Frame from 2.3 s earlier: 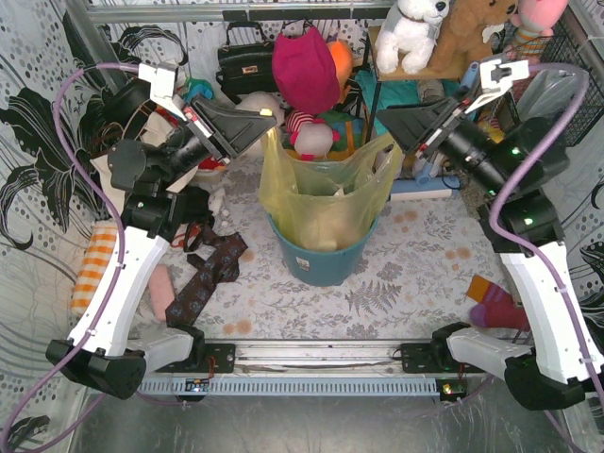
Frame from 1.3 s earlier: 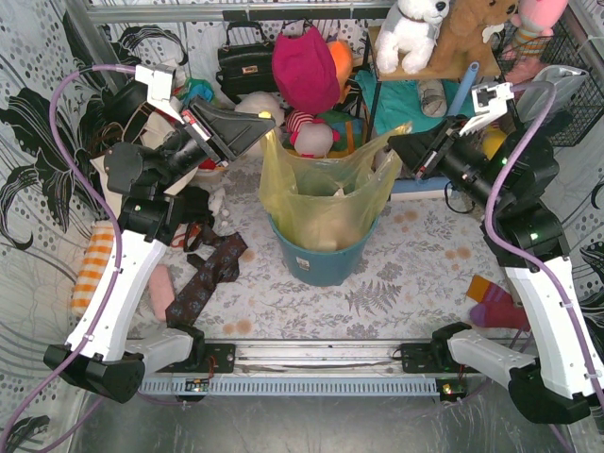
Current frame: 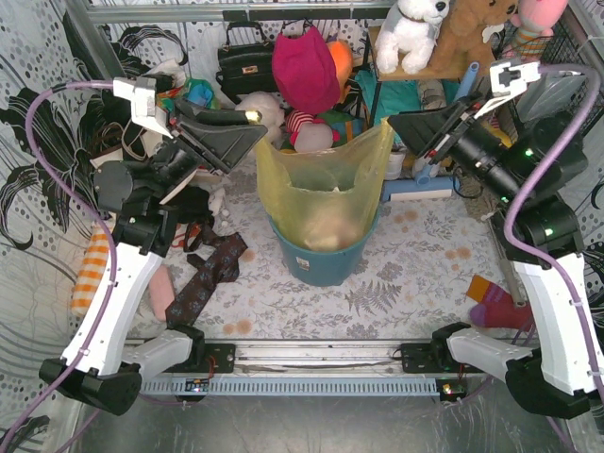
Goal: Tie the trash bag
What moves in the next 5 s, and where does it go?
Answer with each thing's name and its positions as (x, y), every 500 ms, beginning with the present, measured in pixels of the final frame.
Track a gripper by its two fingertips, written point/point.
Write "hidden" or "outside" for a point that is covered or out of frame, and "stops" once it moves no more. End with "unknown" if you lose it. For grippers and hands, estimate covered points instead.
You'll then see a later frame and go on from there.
left gripper: (261, 114)/(268, 129) (239, 121)/(251, 142) (217, 129)/(234, 154) (221, 137)/(237, 163) (228, 139)/(243, 167) (238, 135)/(253, 164) (244, 130)/(259, 161) (250, 125)/(266, 157) (259, 122)/(276, 150) (267, 125)/(282, 148) (273, 132)/(283, 149)
right gripper: (387, 120)/(390, 116) (334, 129)/(340, 110) (282, 138)/(290, 103) (249, 137)/(257, 106) (242, 138)/(253, 112) (244, 138)/(255, 117) (246, 135)/(254, 121) (247, 132)/(252, 125) stops

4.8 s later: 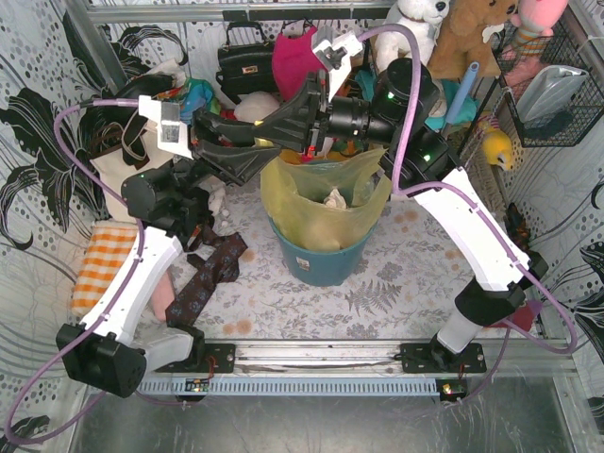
left gripper: (272, 130)/(282, 149) (276, 136)/(285, 149) (283, 149)/(288, 155) (295, 167)/(298, 170) (294, 178)/(297, 182) (295, 183)/(298, 186) (295, 183)/(298, 186) (294, 183)/(297, 186) (293, 183)/(295, 186) (279, 165)/(287, 175) (288, 131)/(302, 158)
right gripper: (250, 131)/(254, 126) (250, 130)/(254, 126) (250, 129)/(254, 126) (251, 129)/(254, 126) (251, 130)/(254, 126) (253, 130)/(256, 126) (273, 135)/(285, 105) (307, 144)/(322, 121) (341, 153)/(360, 138) (366, 157)/(380, 149) (369, 152)/(372, 148)

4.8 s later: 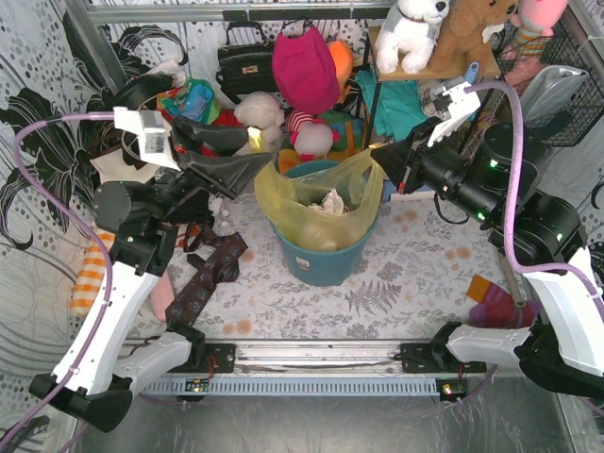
left gripper: (257, 133)/(274, 156) (345, 127)/(353, 163) (366, 144)/(379, 184) (368, 141)/(383, 173) (373, 157)/(382, 169) (382, 183)/(384, 187) (380, 191)/(382, 194) (371, 178)/(378, 186) (369, 167)/(373, 172) (367, 166)/(372, 175) (363, 164)/(369, 181)
right gripper: (370, 154)/(373, 150) (368, 147)/(371, 144) (366, 146)/(368, 143) (363, 147)/(366, 143) (362, 145)/(365, 143) (361, 143)/(364, 139) (360, 142)/(363, 138) (356, 145)/(359, 142) (354, 152)/(357, 148) (350, 166)/(364, 153) (350, 167)/(354, 163)

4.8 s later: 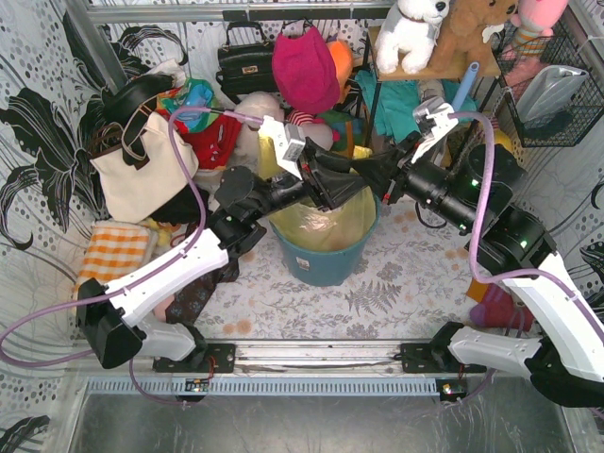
yellow trash bag: (317, 198) (318, 204) (320, 209) (318, 210) (317, 210) (316, 210) (315, 208) (314, 208) (313, 209) (313, 213) (313, 216)
left gripper: (362, 163)/(370, 181) (363, 166)/(368, 179) (363, 170)/(366, 178) (357, 159)/(363, 180) (351, 156)/(356, 173) (354, 166)/(356, 173) (353, 165)/(355, 170) (349, 166)/(351, 171) (348, 168)/(349, 173) (351, 167)/(351, 181) (348, 168)/(348, 195)
right gripper: (350, 164)/(354, 160) (350, 172)/(354, 168) (350, 180)/(354, 175) (349, 181)/(352, 176) (345, 184)/(348, 180) (344, 186)/(347, 182) (338, 194)/(358, 171) (327, 199)/(352, 166) (318, 205)/(346, 170) (321, 207)/(345, 179) (326, 205)/(340, 186)

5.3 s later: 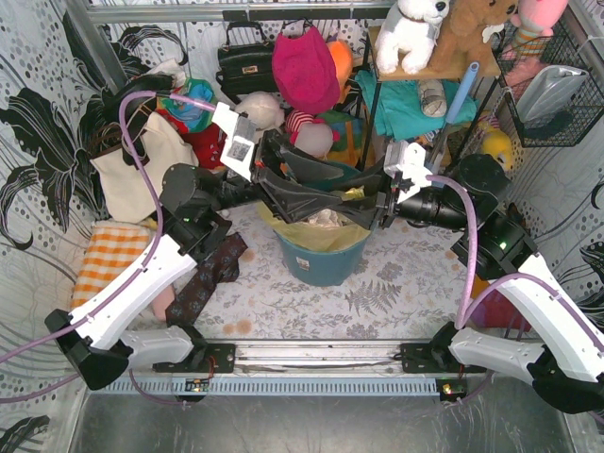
yellow trash bag: (313, 216) (313, 216) (313, 215) (312, 214) (312, 213) (316, 214) (314, 212) (315, 209) (315, 206) (318, 201) (320, 200)
left gripper: (343, 172)/(343, 200) (352, 177)/(349, 202) (360, 182)/(357, 203) (358, 184)/(356, 196) (348, 190)/(349, 195) (335, 213)/(336, 219) (328, 218)/(329, 224) (330, 209)/(331, 215) (332, 200)/(333, 206) (343, 168)/(345, 172) (337, 153)/(339, 159)
right gripper: (326, 206)/(333, 188) (326, 208)/(336, 189) (327, 211)/(339, 189) (334, 213)/(348, 184) (338, 197)/(355, 162) (305, 155)/(323, 124) (274, 147)/(287, 123) (276, 140)/(285, 125) (279, 133)/(284, 127) (306, 128)/(309, 125) (331, 128)/(333, 124)

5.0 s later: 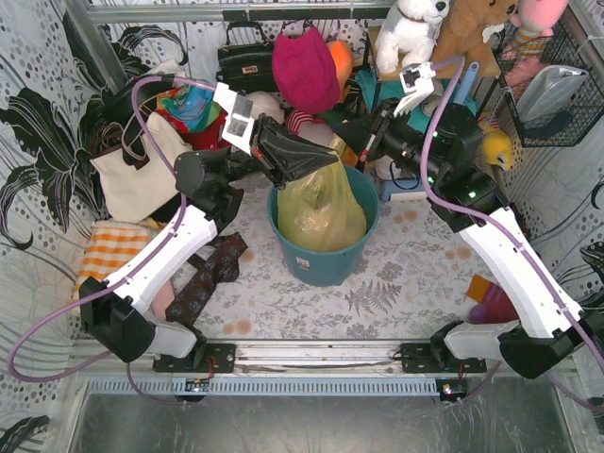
yellow trash bag: (320, 200) (315, 194) (317, 185) (318, 198) (320, 199) (321, 200) (322, 200) (321, 201) (319, 203) stops
left gripper: (337, 153)/(339, 159) (341, 149)/(343, 156) (369, 131)/(371, 138) (351, 141)/(353, 147) (334, 132)/(336, 137) (328, 130)/(331, 134) (326, 131)/(329, 135) stops
right gripper: (331, 128)/(334, 125) (289, 108)/(293, 104) (281, 94)/(285, 91) (314, 120)/(317, 116) (334, 135)/(337, 131) (339, 147)/(345, 142) (342, 151)/(351, 142) (339, 156)/(346, 149) (328, 169)/(333, 164) (317, 182)/(321, 178) (306, 190)/(309, 186)

